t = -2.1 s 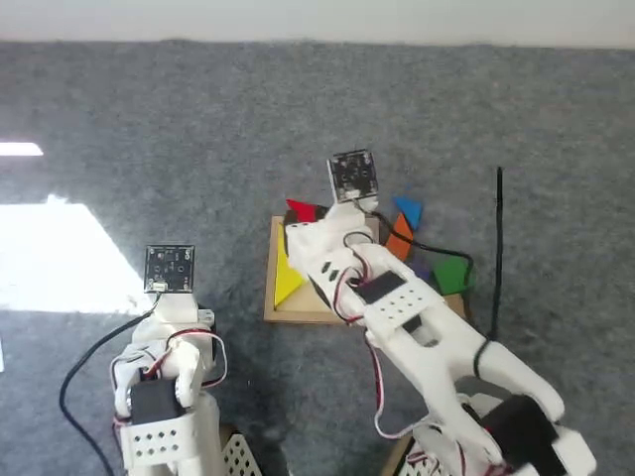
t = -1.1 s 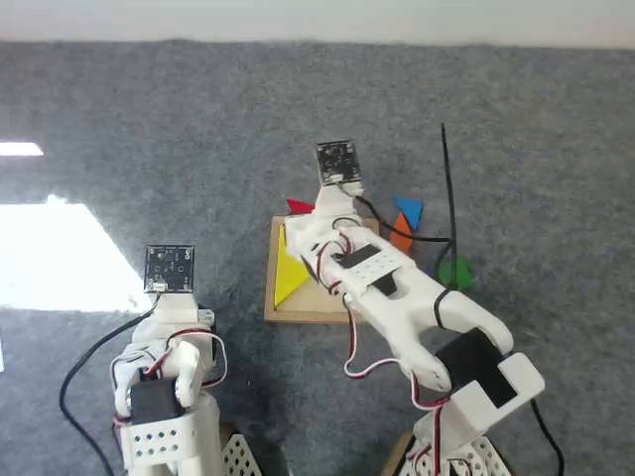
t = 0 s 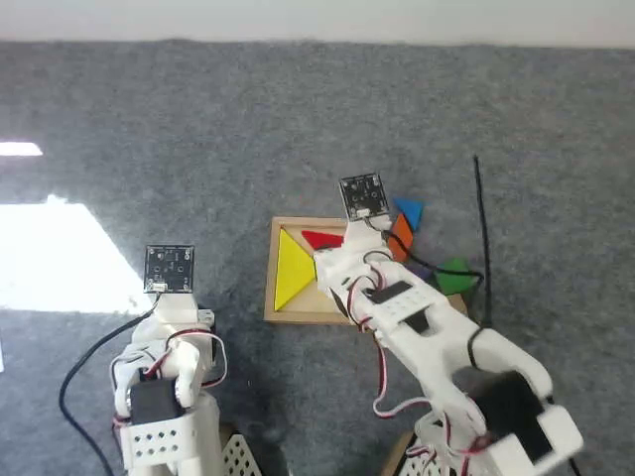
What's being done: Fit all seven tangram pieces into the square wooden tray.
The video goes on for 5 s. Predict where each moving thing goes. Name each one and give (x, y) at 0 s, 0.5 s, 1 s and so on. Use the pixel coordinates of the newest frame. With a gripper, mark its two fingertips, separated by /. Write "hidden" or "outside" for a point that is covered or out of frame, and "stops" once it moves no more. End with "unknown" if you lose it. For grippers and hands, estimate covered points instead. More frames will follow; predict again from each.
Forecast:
square wooden tray: (322, 270) (322, 270) (322, 270) (322, 270) (322, 270) (321, 274) (323, 283) (327, 295) (332, 308) (334, 312) (341, 316)
large yellow triangle: (293, 268) (293, 268) (293, 268) (293, 268) (293, 268) (290, 271) (291, 278) (296, 288) (301, 299) (304, 305) (311, 315)
large red triangle: (339, 253) (345, 259) (344, 261) (347, 266) (347, 267) (344, 274) (345, 288) (350, 305) (355, 320) (356, 322) (359, 326)
right gripper: (329, 259)/(360, 251) (323, 234)/(351, 231) (306, 236)/(335, 229) (326, 259)/(352, 246) (328, 267)/(350, 249) (327, 267)/(348, 249) (321, 278)/(342, 259) (318, 295)/(337, 276) (318, 313)/(334, 294) (317, 320)/(330, 300) (322, 330)/(329, 309)

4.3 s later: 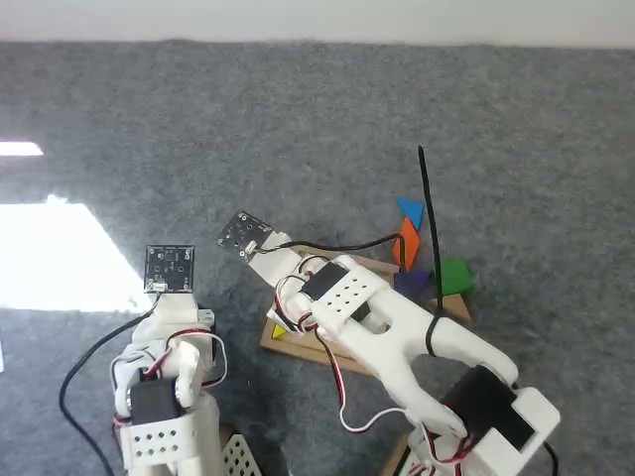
square wooden tray: (333, 311) (335, 313) (349, 321) (360, 331) (362, 333) (362, 333) (362, 333) (362, 333) (362, 333) (354, 322) (351, 319)
large yellow triangle: (303, 301) (306, 309) (318, 324) (329, 342) (331, 345) (331, 345) (331, 345) (331, 345) (331, 345) (322, 330) (319, 325)
large red triangle: (355, 321) (356, 322) (363, 329) (370, 334) (372, 336) (372, 339) (373, 353) (374, 366) (374, 366) (365, 349) (362, 344)
right gripper: (316, 318)/(330, 299) (319, 322)/(329, 301) (327, 335)/(333, 313) (337, 337)/(342, 315) (342, 338)/(346, 317) (345, 320)/(353, 301) (353, 330)/(361, 311) (359, 340)/(368, 322) (358, 318)/(369, 302) (343, 279)/(356, 267) (340, 277)/(353, 266)

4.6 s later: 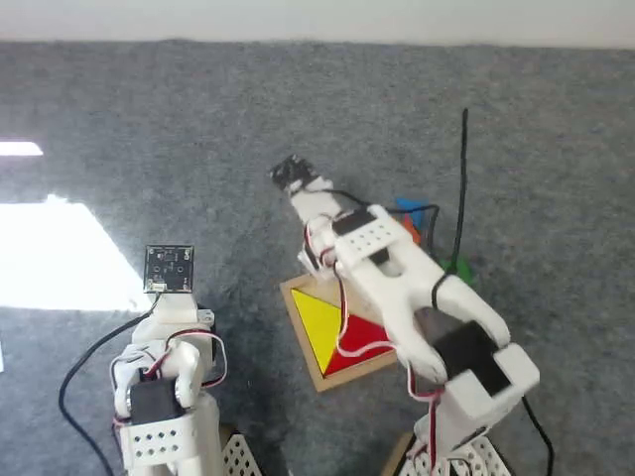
square wooden tray: (352, 319) (351, 319) (350, 318) (348, 308) (343, 283) stops
large yellow triangle: (319, 326) (319, 325) (319, 324) (317, 312) (312, 284) (311, 279) stops
large red triangle: (362, 345) (361, 344) (361, 343) (356, 333) (345, 309) (343, 304) stops
right gripper: (339, 271)/(352, 259) (340, 279)/(353, 267) (341, 287)/(354, 276) (343, 279)/(356, 269) (348, 249)/(361, 241) (449, 232)/(463, 229) (452, 258)/(467, 247) (411, 241)/(435, 237) (392, 243)/(422, 244) (394, 241)/(423, 248) (399, 239)/(426, 252)

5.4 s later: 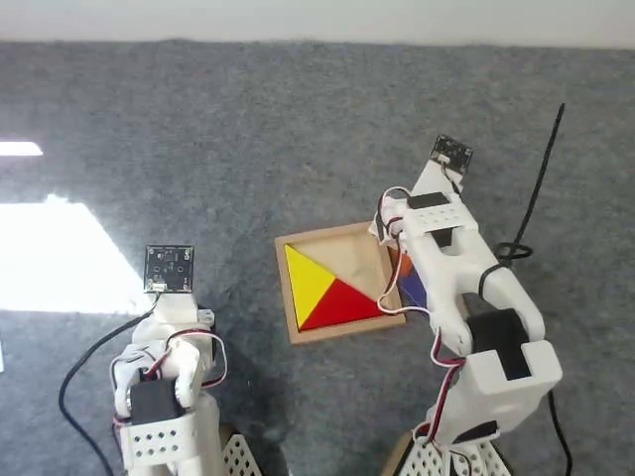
orange parallelogram: (402, 253) (399, 253) (422, 250) (350, 232) (325, 245) (327, 248) (329, 250) (330, 252) (330, 252) (328, 253) hidden
purple triangle: (417, 288) (417, 291) (426, 311) stops
right gripper: (390, 245)/(415, 257) (390, 246)/(412, 258) (417, 252)/(434, 239) (359, 244)/(363, 222) (332, 257)/(336, 236) (351, 249)/(357, 228) (369, 241)/(378, 219) (377, 246)/(388, 224) (364, 248)/(374, 226) (334, 266)/(341, 244) (341, 261)/(350, 241)

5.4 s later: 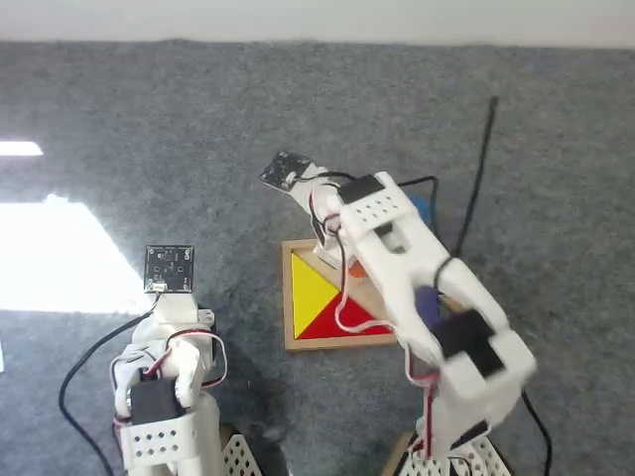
orange parallelogram: (361, 259) hidden hidden (432, 238) (548, 232) (560, 257) (561, 266) (560, 271) (559, 275) hidden (538, 261)
right gripper: (349, 263)/(360, 245) (352, 273)/(364, 256) (355, 273)/(369, 256) (428, 251)/(445, 239) (538, 244)/(560, 240) (549, 266)/(572, 263) (551, 270)/(574, 267) (550, 270)/(572, 266) (548, 271)/(571, 266) (541, 277)/(564, 271) (529, 275)/(552, 268)

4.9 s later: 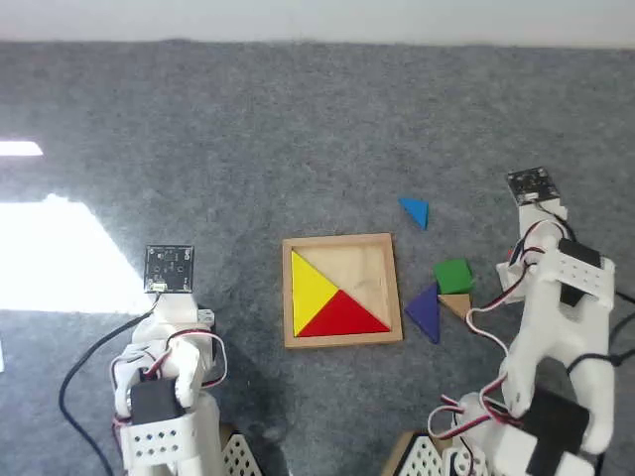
orange parallelogram: (538, 261) hidden hidden hidden (566, 275) hidden hidden hidden hidden hidden (529, 222)
right gripper: (524, 275)/(547, 268) (550, 276)/(573, 270) (551, 273)/(574, 265) (552, 269)/(575, 261) (557, 267)/(580, 258) (578, 266)/(601, 258) (599, 265)/(622, 258) (600, 263)/(622, 254) (601, 262)/(621, 251) (555, 238)/(575, 228) (521, 220)/(541, 211)

